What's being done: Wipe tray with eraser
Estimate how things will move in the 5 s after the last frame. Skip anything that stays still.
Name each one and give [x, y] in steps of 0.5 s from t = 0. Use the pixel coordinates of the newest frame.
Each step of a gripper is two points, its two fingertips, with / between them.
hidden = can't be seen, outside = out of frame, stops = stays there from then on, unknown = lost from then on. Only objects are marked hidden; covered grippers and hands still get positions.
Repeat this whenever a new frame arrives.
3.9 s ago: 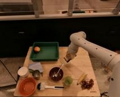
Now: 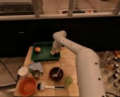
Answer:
robot's right gripper: [55, 52]/[55, 52] [55, 52]/[55, 52] [55, 52]/[55, 52] [55, 52]/[55, 52] [55, 52]/[55, 52] [55, 53]/[55, 52] [55, 53]/[55, 52] [55, 53]/[55, 52] [55, 53]/[55, 52] [55, 53]/[55, 52] [57, 55]/[53, 50]

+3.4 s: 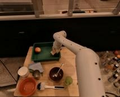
wooden-backed eraser: [56, 52] [56, 52] [56, 52] [56, 52] [55, 52] [53, 53] stops
robot's right gripper: [55, 53]/[55, 52] [55, 53]/[55, 52] [55, 53]/[55, 52] [57, 54]/[53, 51] [58, 56]/[52, 49] [50, 54]/[47, 51] [49, 53]/[48, 52] [52, 55]/[46, 50] [54, 55]/[45, 48] [54, 55]/[45, 48] [55, 56]/[46, 49]

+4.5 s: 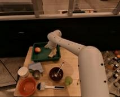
wooden-backed eraser: [53, 54] [53, 54] [53, 54] [52, 53] [52, 53] [49, 52] [49, 54] [51, 53] [52, 52] [50, 54] [52, 53]
robot's right gripper: [54, 55]/[45, 48] [55, 56]/[46, 49] [54, 57]/[48, 52] [52, 56]/[50, 54] [51, 54]/[50, 54] [47, 53]/[47, 53] [47, 56]/[46, 56] [51, 55]/[50, 55] [50, 53]/[49, 52] [47, 55]/[47, 55] [52, 57]/[51, 56]

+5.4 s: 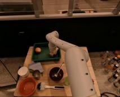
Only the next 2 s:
wooden-backed eraser: [54, 52] [51, 52] [52, 54] [53, 53] [53, 50]
robot's right gripper: [52, 54]/[52, 53] [48, 53]/[48, 53] [49, 57]/[49, 56] [53, 55]/[52, 54] [52, 52]/[51, 52]

